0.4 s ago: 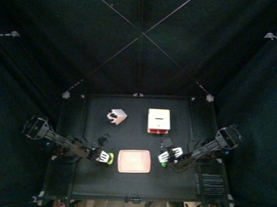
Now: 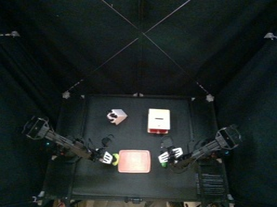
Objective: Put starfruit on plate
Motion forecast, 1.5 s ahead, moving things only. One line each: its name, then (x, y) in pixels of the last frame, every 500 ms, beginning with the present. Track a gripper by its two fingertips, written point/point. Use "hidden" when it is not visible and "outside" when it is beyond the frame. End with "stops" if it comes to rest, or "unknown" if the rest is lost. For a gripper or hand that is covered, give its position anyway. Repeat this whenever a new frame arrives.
green starfruit: (115, 159) (130, 159) (137, 162) (135, 162)
left gripper: (116, 159)/(114, 160) (131, 159)/(129, 160) (138, 162)/(135, 163) (136, 161)/(133, 162)

